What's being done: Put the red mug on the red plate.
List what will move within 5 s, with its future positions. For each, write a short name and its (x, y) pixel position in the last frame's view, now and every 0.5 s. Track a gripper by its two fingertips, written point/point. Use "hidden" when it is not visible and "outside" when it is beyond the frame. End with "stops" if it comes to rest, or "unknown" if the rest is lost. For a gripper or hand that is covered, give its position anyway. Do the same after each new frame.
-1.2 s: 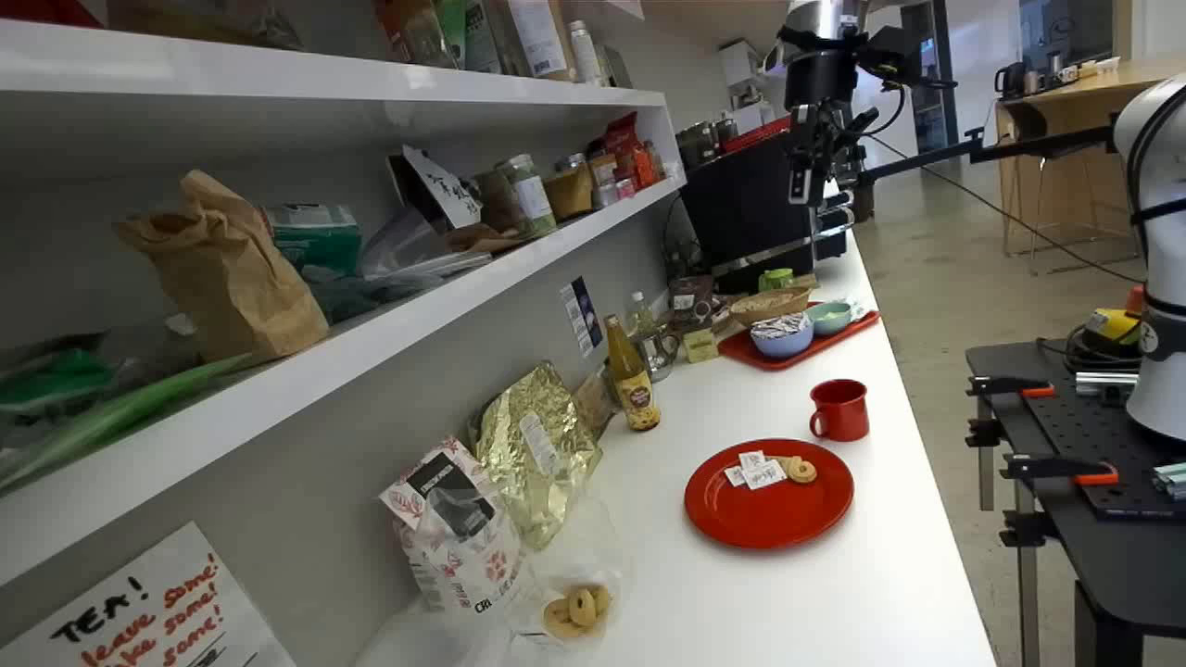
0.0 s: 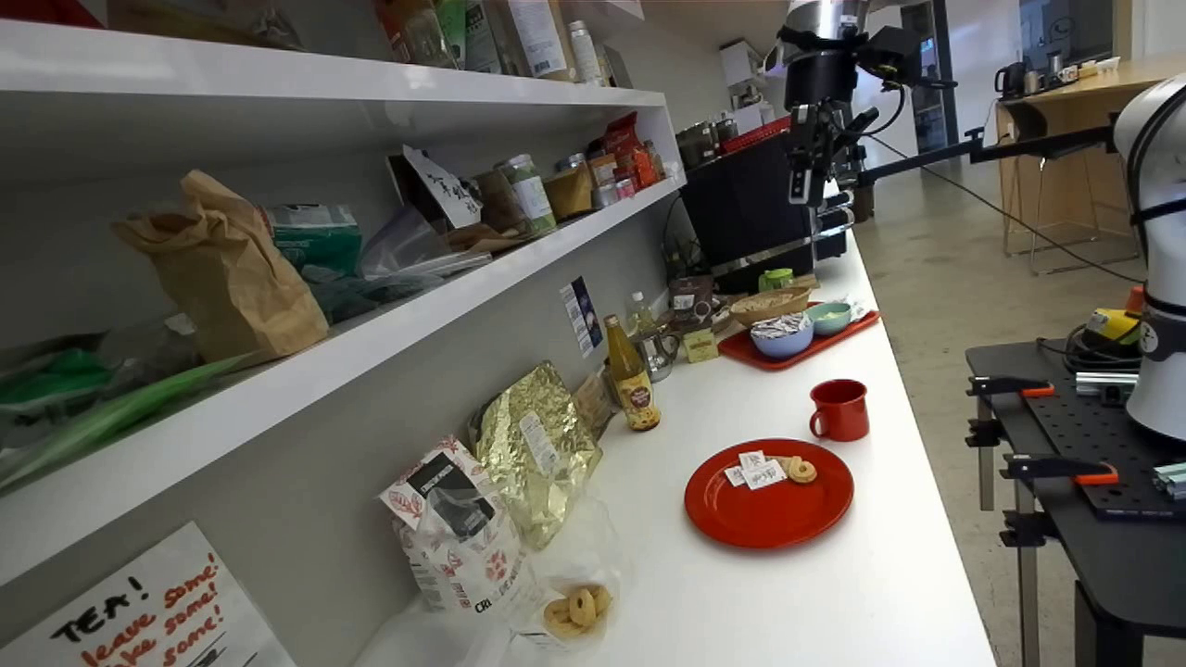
gripper: (811, 207)/(796, 205) (811, 207)/(796, 205) (808, 203)/(784, 212) (849, 239)/(818, 256) (872, 296)/(838, 318) (867, 329)/(831, 352) (872, 339)/(837, 363) (850, 352)/(814, 375) (857, 367)/(821, 389) (866, 373)/(830, 396) (868, 386)/(848, 400)

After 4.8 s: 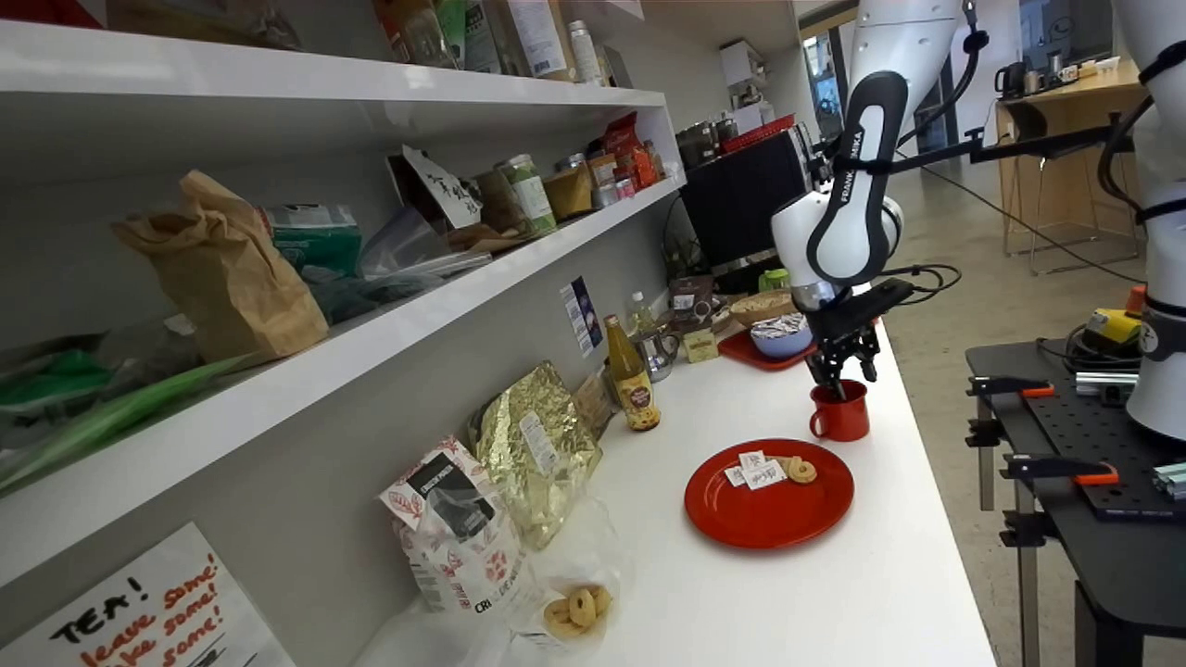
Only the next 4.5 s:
red mug: (839, 409) (827, 411) (815, 413) (782, 422) (749, 432) (739, 446) (744, 463) (749, 480) (758, 490) (765, 495)
gripper: (869, 381)/(841, 400) (863, 393)/(855, 398) (828, 387)/(826, 389) (760, 372)/(758, 373) (748, 394)/(745, 395) (757, 420)/(754, 422) (765, 432)/(762, 434) (771, 452)/(768, 454) (775, 461)/(772, 462) (788, 467)/(781, 470)

